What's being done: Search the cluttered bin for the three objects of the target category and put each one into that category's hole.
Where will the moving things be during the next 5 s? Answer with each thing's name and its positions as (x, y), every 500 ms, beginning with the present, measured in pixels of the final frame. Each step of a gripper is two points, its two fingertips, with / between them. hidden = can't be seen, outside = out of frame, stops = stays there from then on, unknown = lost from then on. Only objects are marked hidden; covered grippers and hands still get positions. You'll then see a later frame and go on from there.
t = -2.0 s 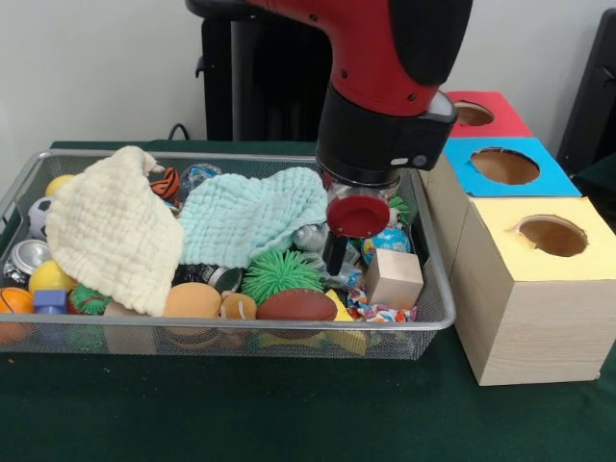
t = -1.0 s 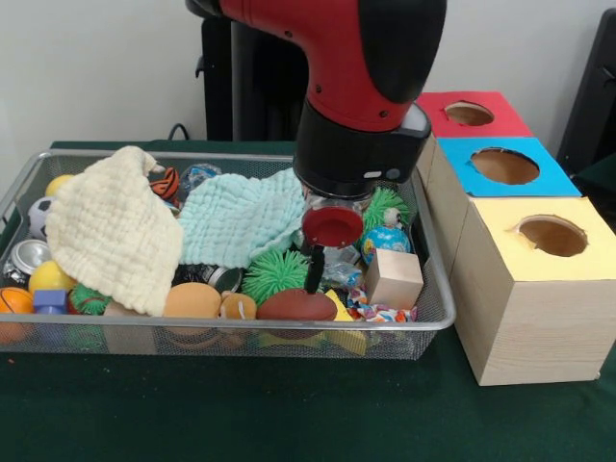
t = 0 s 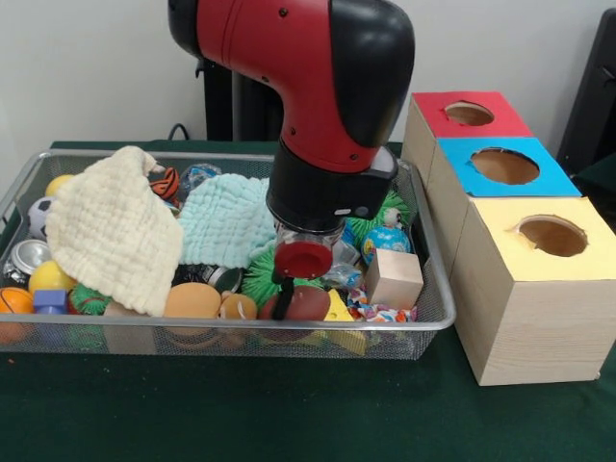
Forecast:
brown toy football: (295, 313) (296, 314) (299, 318) (307, 323) (314, 326) (317, 326) (331, 326) (364, 312) (347, 319) stops
yellow cheese wedge: (342, 322) (344, 320) (345, 314) (348, 308) (352, 306) (353, 306) hidden (344, 299) stops
plush monkey: (237, 317) (240, 313) (243, 307) (245, 303) stops
gripper: (274, 309)/(272, 281) (277, 315)/(274, 287) (278, 322)/(275, 293) (276, 334)/(272, 303) (284, 328)/(283, 323) (283, 328)/(282, 322) (296, 323)/(296, 323) (343, 281)/(343, 281) (377, 223)/(377, 223) (370, 202)/(370, 202) (340, 225)/(340, 225)

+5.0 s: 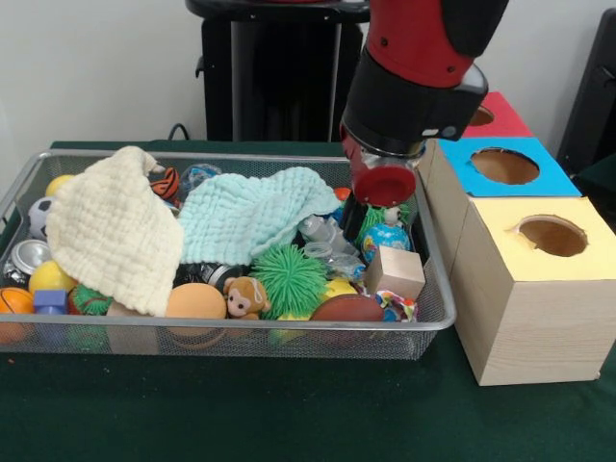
brown toy football: (347, 319) (347, 319) (347, 319) (346, 320) (349, 320) (363, 322) (382, 317) (384, 305) stops
gripper: (340, 225)/(340, 225) (338, 249)/(338, 249) (342, 268)/(342, 268) (336, 286)/(336, 286) (313, 309)/(313, 309) (332, 320)/(332, 320) (372, 317)/(372, 317) (394, 316)/(379, 287) stops

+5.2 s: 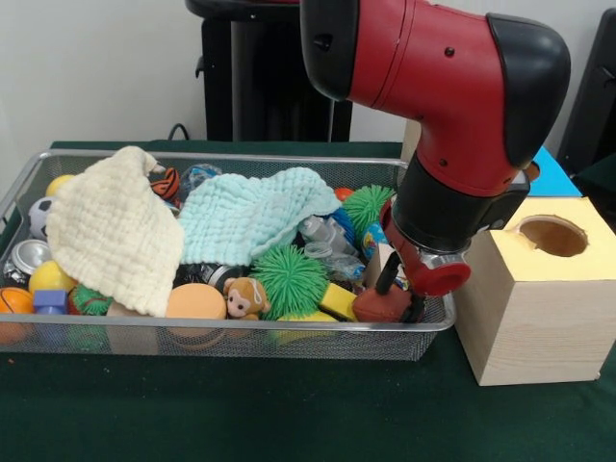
brown toy football: (384, 305) (384, 305) (383, 306) (384, 312) (386, 321) (385, 327) (385, 327) (387, 323) (394, 300) (404, 270) (416, 239)
gripper: (394, 321)/(379, 292) (395, 321)/(379, 292) (393, 323)/(377, 294) (390, 325)/(374, 297) (376, 334)/(363, 310) (370, 331)/(367, 326) (370, 331)/(367, 326) (371, 325)/(368, 320) (374, 303)/(371, 298) (385, 266)/(382, 261) (394, 237)/(391, 233)

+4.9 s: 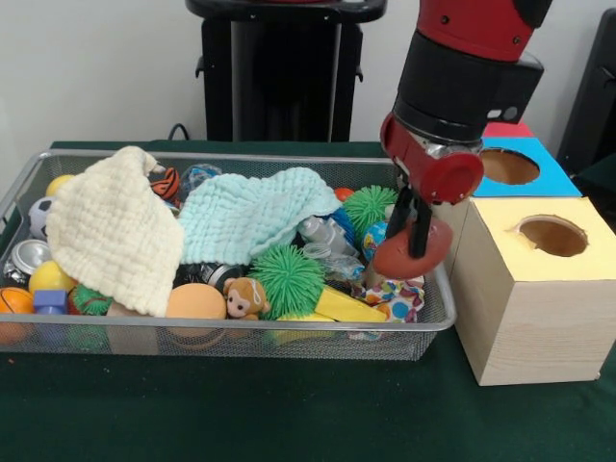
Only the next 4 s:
brown toy football: (413, 248) (428, 201) (475, 127) (514, 87) (497, 71) (506, 60) (520, 44) (526, 29) (521, 16)
gripper: (393, 244)/(389, 239) (407, 195)/(403, 191) (449, 124)/(445, 120) (494, 78)/(490, 75) (477, 63)/(473, 59) (483, 52)/(479, 48) (506, 35)/(501, 32) (517, 19)/(512, 16) (513, 2)/outside

